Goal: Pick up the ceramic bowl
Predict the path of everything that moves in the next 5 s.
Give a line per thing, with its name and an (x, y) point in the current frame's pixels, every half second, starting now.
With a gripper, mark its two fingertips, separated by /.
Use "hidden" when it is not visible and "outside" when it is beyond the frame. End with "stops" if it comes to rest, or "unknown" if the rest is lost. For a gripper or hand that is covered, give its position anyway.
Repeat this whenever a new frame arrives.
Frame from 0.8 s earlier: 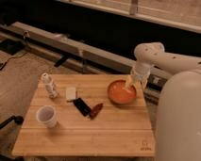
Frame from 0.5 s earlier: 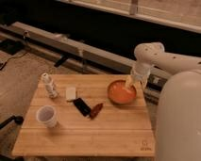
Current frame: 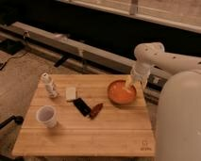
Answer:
robot's right gripper: (125, 89)/(142, 88) (125, 89)/(142, 88) (125, 89)/(142, 88) (125, 89)/(142, 88) (126, 88)/(141, 87) (127, 89)/(141, 89) (129, 91)/(142, 93) (127, 92)/(140, 94) (126, 93)/(138, 95) (129, 94)/(134, 95) (131, 94)/(132, 94)

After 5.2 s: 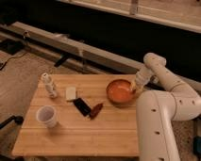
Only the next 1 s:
orange ceramic bowl: (121, 91) (121, 85) (120, 79)
robot's right gripper: (131, 93)/(132, 94) (132, 86)/(133, 86) (131, 80)/(132, 80)

